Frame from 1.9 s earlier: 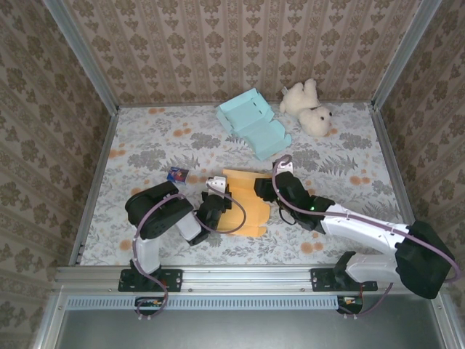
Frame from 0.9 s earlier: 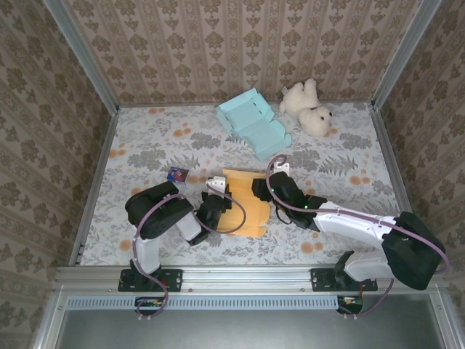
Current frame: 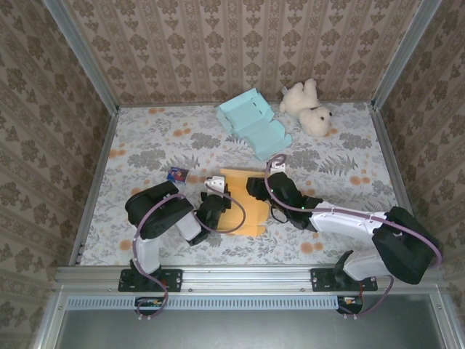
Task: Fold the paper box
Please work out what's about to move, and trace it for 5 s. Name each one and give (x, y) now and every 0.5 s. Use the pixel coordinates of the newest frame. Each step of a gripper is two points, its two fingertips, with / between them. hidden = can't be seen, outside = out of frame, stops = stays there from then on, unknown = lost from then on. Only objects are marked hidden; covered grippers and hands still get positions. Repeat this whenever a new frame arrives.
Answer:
robot's right gripper: (249, 180)/(261, 180) (245, 179)/(255, 181) (247, 177)/(257, 181) (254, 176)/(260, 181) (256, 175)/(259, 178) (256, 174)/(259, 177) (262, 177)/(268, 183) (268, 184)/(277, 188) (265, 190)/(275, 193) (269, 191)/(279, 194) (261, 189)/(270, 191)

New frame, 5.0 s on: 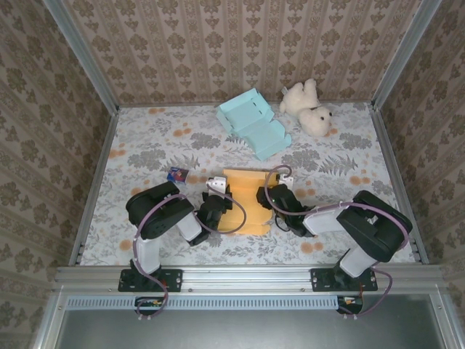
robot's right gripper: (261, 189)/(270, 191) (253, 192)/(263, 193) (251, 190)/(260, 191) (250, 189)/(259, 191) (248, 190)/(259, 192) (253, 197)/(264, 199) (266, 197)/(278, 198) (289, 193)/(301, 194) (275, 192)/(285, 190) (269, 191)/(277, 189) (267, 192)/(273, 190)

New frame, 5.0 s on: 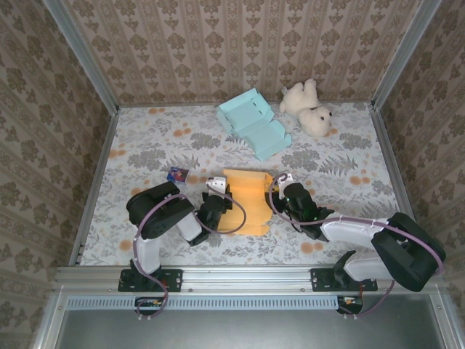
robot's right gripper: (267, 192)/(273, 190) (262, 196)/(267, 194) (258, 197)/(263, 194) (285, 188)/(296, 187) (275, 191)/(285, 188) (266, 188)/(275, 184) (261, 190)/(268, 186) (253, 189)/(261, 185) (252, 187)/(260, 184) (257, 184)/(264, 181) (256, 181)/(264, 179)

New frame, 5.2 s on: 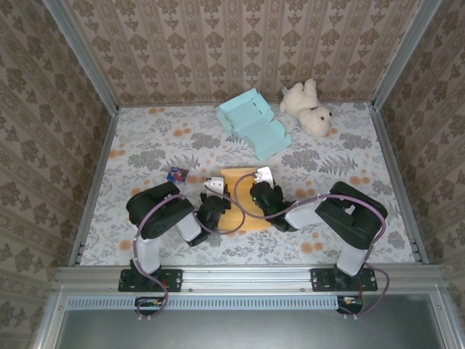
orange paper box: (244, 200) (249, 201) (246, 201) (243, 201) (245, 201) (246, 202) (245, 202) (246, 201) (254, 196) (252, 200) (250, 205)
robot's left gripper: (221, 182)/(222, 182) (225, 184)/(226, 184) (222, 183)/(223, 183) (221, 183)/(222, 183) (222, 183)/(223, 183) (224, 184)/(226, 184) (222, 183)/(224, 183) (222, 183)/(223, 183) (234, 172)/(236, 173) (236, 174)/(237, 174) (244, 183)/(245, 184)
robot's right gripper: (260, 181)/(266, 179) (268, 180)/(275, 179) (262, 187)/(272, 186) (254, 188)/(266, 186) (264, 180)/(269, 179) (268, 179)/(272, 179) (259, 181)/(269, 180) (276, 183)/(288, 182) (303, 182)/(318, 180) (316, 189)/(330, 187) (319, 191)/(333, 190)

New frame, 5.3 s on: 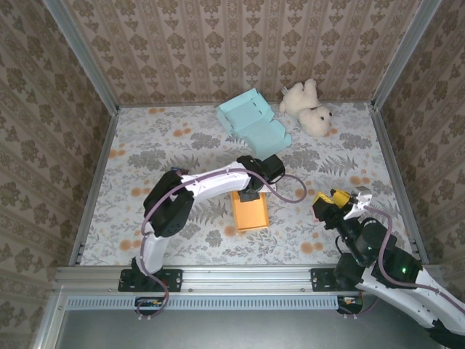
orange paper box: (249, 208) (250, 203) (249, 196) (248, 197) (247, 195) (246, 193) (243, 191) (240, 189) (237, 186) (231, 187) (227, 187)
robot's left gripper: (244, 187)/(244, 189) (243, 185)/(243, 186) (242, 179)/(242, 181) (244, 172)/(246, 182) (251, 149)/(256, 162) (214, 148)/(233, 152) (216, 174)/(232, 174) (225, 174)/(226, 175) (233, 164)/(233, 164) (231, 166)/(231, 166) (227, 167)/(227, 167)
robot's right gripper: (317, 192)/(331, 190) (315, 193)/(328, 191) (312, 194)/(325, 191) (311, 194)/(325, 191) (311, 194)/(325, 192) (307, 194)/(321, 192) (304, 195)/(319, 192) (303, 196)/(317, 193) (299, 195)/(314, 192) (287, 197)/(302, 191) (279, 176)/(293, 166)

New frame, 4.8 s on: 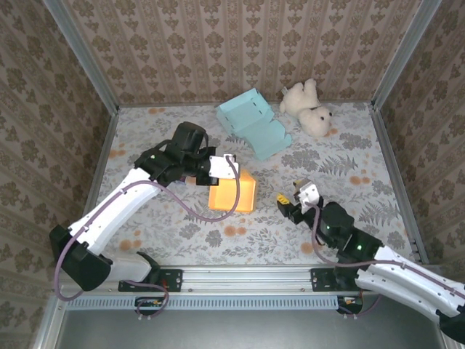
orange paper box: (228, 188) (226, 187) (229, 186) (232, 184) (232, 185) (232, 185) (232, 186) (231, 187) (231, 189) (234, 189) (238, 188)
robot's left gripper: (229, 169)/(229, 169) (226, 171)/(226, 171) (227, 169)/(227, 170) (227, 169)/(227, 169) (227, 170)/(227, 170) (227, 170)/(227, 171) (227, 171)/(227, 171) (227, 172)/(227, 172) (227, 173)/(227, 173) (220, 150)/(222, 158) (163, 104)/(183, 103)
robot's right gripper: (279, 193)/(294, 183) (266, 169)/(274, 156) (256, 179)/(257, 167) (252, 184)/(252, 172) (253, 183)/(252, 167) (255, 182)/(254, 166) (252, 183)/(251, 168) (244, 183)/(243, 172) (243, 178)/(243, 175) (250, 180)/(250, 178) (255, 178)/(255, 177)

